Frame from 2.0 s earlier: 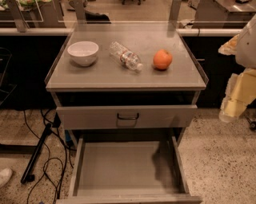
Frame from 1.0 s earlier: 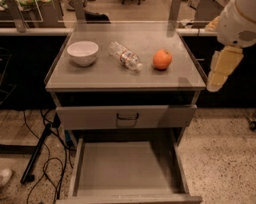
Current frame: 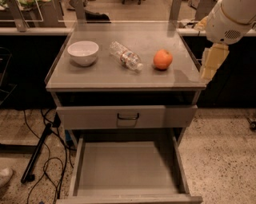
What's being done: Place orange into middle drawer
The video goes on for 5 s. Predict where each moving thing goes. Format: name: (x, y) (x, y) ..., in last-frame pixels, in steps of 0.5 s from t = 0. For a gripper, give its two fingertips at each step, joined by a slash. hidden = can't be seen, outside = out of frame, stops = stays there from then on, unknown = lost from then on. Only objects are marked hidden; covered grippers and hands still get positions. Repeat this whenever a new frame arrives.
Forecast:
robot gripper with yellow fingers: (203, 81)/(196, 27) (192, 78)/(185, 29) (190, 78)/(183, 30) (172, 73)/(168, 29) (171, 72)/(168, 28) (170, 71)/(167, 29) (166, 72)/(163, 33) (164, 73)/(160, 37) (166, 74)/(163, 39) (166, 73)/(163, 41) (164, 68)/(163, 48)

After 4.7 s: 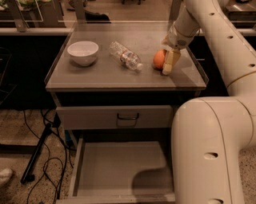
orange: (163, 60) (162, 58) (162, 58) (163, 56) (166, 52) (169, 48) (176, 44) (184, 53) (185, 59) (183, 67) (179, 79)
robot gripper with yellow fingers: (166, 73)/(163, 42) (164, 68)/(163, 48) (164, 67)/(163, 49) (165, 66)/(164, 47) (168, 62)/(167, 43) (171, 58)/(170, 38) (178, 55)/(176, 33) (186, 66)/(184, 41) (187, 73)/(185, 47) (184, 80)/(183, 54) (180, 92)/(179, 67)

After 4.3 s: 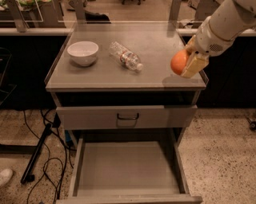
orange: (184, 63) (180, 75) (176, 87) (172, 97) (167, 108) (160, 125) (157, 133) (154, 140) (152, 146) (150, 151) (148, 158)
robot gripper with yellow fingers: (185, 76)/(184, 50) (181, 88)/(180, 63) (177, 100)/(176, 75) (173, 111)/(172, 85) (168, 122)/(167, 96) (161, 137)/(160, 114) (158, 146)/(157, 123) (154, 152)/(154, 130) (152, 157)/(152, 136) (149, 163)/(150, 141) (146, 169)/(148, 149)

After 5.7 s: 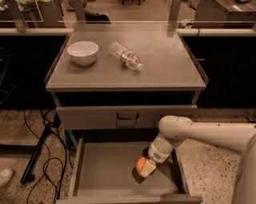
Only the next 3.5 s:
orange: (145, 166) (143, 169) (142, 172) (143, 173) (144, 175) (144, 175) (144, 175) (148, 168)
robot gripper with yellow fingers: (143, 176)/(146, 157) (141, 179)/(144, 161) (140, 180)/(144, 163) (141, 181)/(144, 164) (142, 183)/(145, 167) (141, 184)/(145, 167) (141, 184)/(145, 167) (139, 187)/(146, 159)

